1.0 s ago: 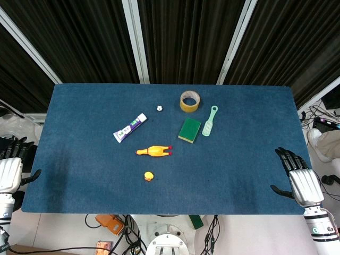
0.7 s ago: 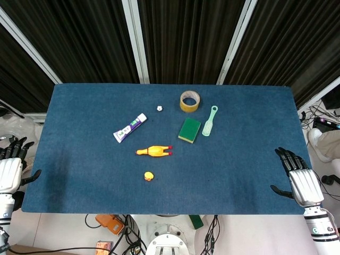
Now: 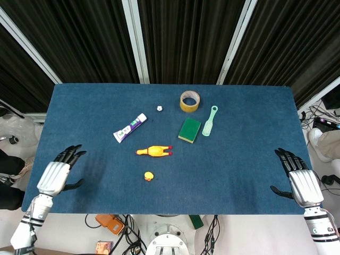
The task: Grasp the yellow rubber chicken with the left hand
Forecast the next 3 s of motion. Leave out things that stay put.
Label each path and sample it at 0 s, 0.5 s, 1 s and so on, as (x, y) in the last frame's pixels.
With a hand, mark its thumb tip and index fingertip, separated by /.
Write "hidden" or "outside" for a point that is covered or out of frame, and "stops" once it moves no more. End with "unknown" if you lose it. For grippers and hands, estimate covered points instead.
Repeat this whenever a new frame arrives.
yellow rubber chicken: (155, 151) (155, 151) (155, 151) (155, 151) (155, 151) (151, 149) (146, 141)
left robot hand: (83, 180)/(86, 152) (123, 171)/(131, 145) (143, 166)/(153, 141) (152, 163)/(162, 141) (156, 161)/(164, 142) (153, 154)/(158, 143) (147, 148)/(151, 135)

